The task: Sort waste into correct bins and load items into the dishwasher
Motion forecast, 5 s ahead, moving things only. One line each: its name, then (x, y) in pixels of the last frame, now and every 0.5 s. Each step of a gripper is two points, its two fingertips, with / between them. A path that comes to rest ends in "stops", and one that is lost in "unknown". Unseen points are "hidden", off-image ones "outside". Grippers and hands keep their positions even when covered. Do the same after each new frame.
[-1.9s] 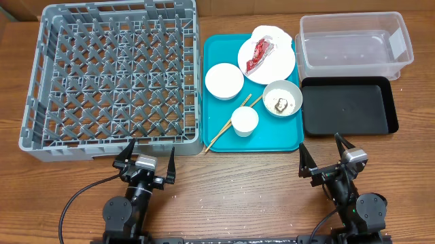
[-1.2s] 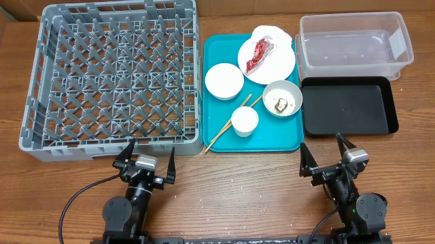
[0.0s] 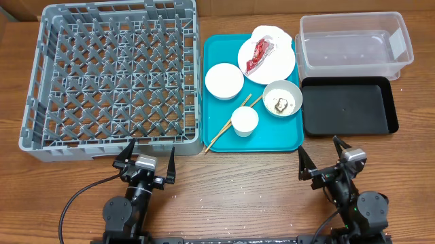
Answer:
red and clear wrapper: (260, 55) (260, 55) (260, 55) (260, 55) (260, 55) hidden hidden hidden hidden hidden (323, 45)
robot's right gripper: (300, 146)/(334, 137) (302, 122)/(338, 110) (278, 59)/(310, 54) (241, 65)/(269, 62) (247, 52)/(270, 59) (249, 61)/(262, 66) (255, 69)/(255, 69) (276, 32)/(276, 32) (331, 31)/(339, 40) (286, 24)/(318, 33) (249, 45)/(279, 39)

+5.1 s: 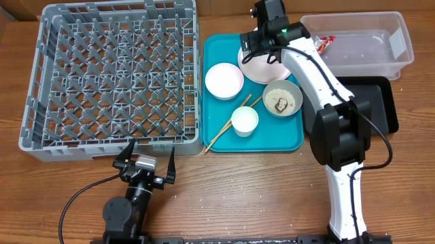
red and clear wrapper: (323, 45) (323, 45) (321, 47) (318, 51) (316, 52) (317, 50) (321, 45) (324, 43) (324, 43) (322, 44) (317, 49)
small crumpled white napkin: hidden (268, 35) hidden hidden hidden (331, 57) stops
large white napkin: hidden (274, 41) (272, 42) (269, 44) (267, 45) (267, 45) (267, 45) (266, 44) (264, 44) (269, 41) (308, 38)
pale pink plate: (266, 60) (266, 60) (264, 61) (261, 63) stops
robot's right gripper: (248, 45)/(277, 39) (255, 54)/(283, 48) (257, 65)/(273, 61) (263, 62)/(263, 62) (324, 9)/(324, 9) (310, 21)/(336, 32) (251, 29)/(278, 25) (260, 58)/(283, 53) (267, 63)/(280, 61) (273, 57)/(273, 57) (341, 24)/(341, 24)

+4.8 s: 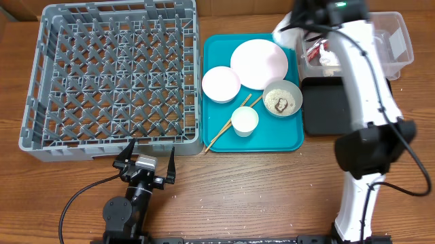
large white napkin: (287, 33) (339, 47) (343, 47) stops
grey bowl: (282, 98) (282, 98) (282, 98) (282, 98) (282, 98) (282, 98) (284, 104) (293, 97) (305, 88) (314, 90) (324, 91)
white rice: (280, 102) (280, 102) (280, 102) (280, 102) (280, 102) (280, 102) (282, 107) (292, 101) (304, 92) (317, 97) (329, 101)
brown food scrap: (281, 105) (281, 105) (281, 105) (281, 105) (281, 105) (281, 105) (284, 110) (295, 104) (306, 96) hidden hidden
robot's right gripper: (309, 18)/(309, 18) (331, 27)/(357, 46) (304, 22)/(339, 37) (245, 82)/(272, 86) (254, 90)/(268, 91) (261, 99)/(268, 100) (266, 103)/(266, 103) (269, 85)/(269, 85) (289, 80)/(289, 80) (316, 75)/(316, 75) (317, 88)/(317, 88)

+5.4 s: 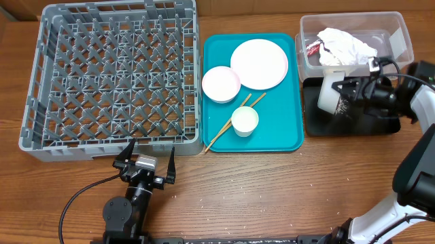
grey bowl: (331, 92) (349, 93) (356, 93) (347, 93) (335, 93) (307, 96) (291, 109) (283, 118) (280, 120) stops
white rice: (340, 105) (344, 113) stops
robot's right gripper: (332, 87)/(332, 87) (358, 87)/(358, 87) (368, 83)/(368, 83) (358, 83)/(358, 83) (346, 82)/(346, 82) (306, 78)/(306, 78) (272, 106)/(272, 106) (268, 115)/(272, 116) (261, 96)/(273, 98) (250, 117)/(261, 118) (257, 122)/(260, 122)

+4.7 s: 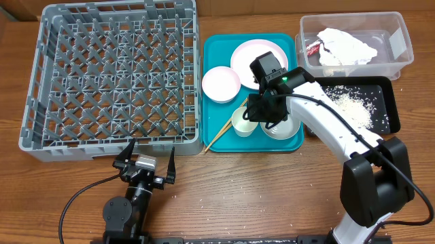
white cup: (245, 121) (246, 121) (247, 105) (248, 88) (251, 84) (251, 78) (234, 63) (214, 77) (213, 80) stops
robot's left gripper: (136, 141)/(172, 148) (136, 141)/(172, 149) (136, 141)/(172, 148) (126, 138)/(164, 143) (123, 94)/(166, 103) (198, 63)/(206, 59) (212, 91)/(211, 68) (213, 92)/(211, 70) (212, 93)/(211, 71) (212, 93)/(211, 70) (213, 90)/(212, 78)
robot's right gripper: (252, 116)/(262, 117) (259, 123)/(259, 123) (277, 92)/(277, 92) (263, 91)/(264, 91) (270, 86)/(270, 86) (266, 83)/(266, 83) (248, 65)/(248, 65) (224, 81)/(224, 81) (224, 86)/(224, 86) stops

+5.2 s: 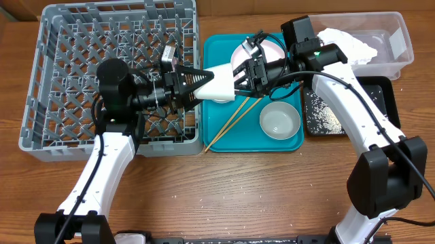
white cup: (215, 83) (183, 62) (169, 76) (178, 119) (181, 130) (180, 130) (180, 130) hidden hidden hidden hidden
robot's left gripper: (213, 88)/(212, 77) (179, 68)/(181, 57) (148, 90)/(167, 82) (165, 117)/(183, 113) (158, 120)/(190, 114) (184, 59)/(220, 61) (227, 53)/(254, 67) (234, 86)/(255, 95) (230, 89)/(252, 96) (231, 93)/(245, 97) (236, 96)/(245, 99)
robot's right gripper: (223, 86)/(228, 90) (250, 89)/(268, 98) (251, 91)/(272, 100) (252, 93)/(273, 102) (253, 93)/(274, 102) (282, 66)/(312, 76) (332, 67)/(369, 81) stops

